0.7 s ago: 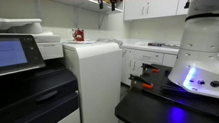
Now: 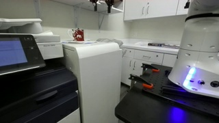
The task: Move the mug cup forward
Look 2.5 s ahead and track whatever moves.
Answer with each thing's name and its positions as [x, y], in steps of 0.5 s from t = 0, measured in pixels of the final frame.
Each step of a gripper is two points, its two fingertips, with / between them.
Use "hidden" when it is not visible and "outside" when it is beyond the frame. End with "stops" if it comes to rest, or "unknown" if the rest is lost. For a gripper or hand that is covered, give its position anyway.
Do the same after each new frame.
gripper: [108, 14]/[96, 11] [95, 23]/[83, 21] [86, 28]/[76, 25] [84, 35]/[77, 33] [80, 35]/[78, 35] [80, 34]/[78, 34]

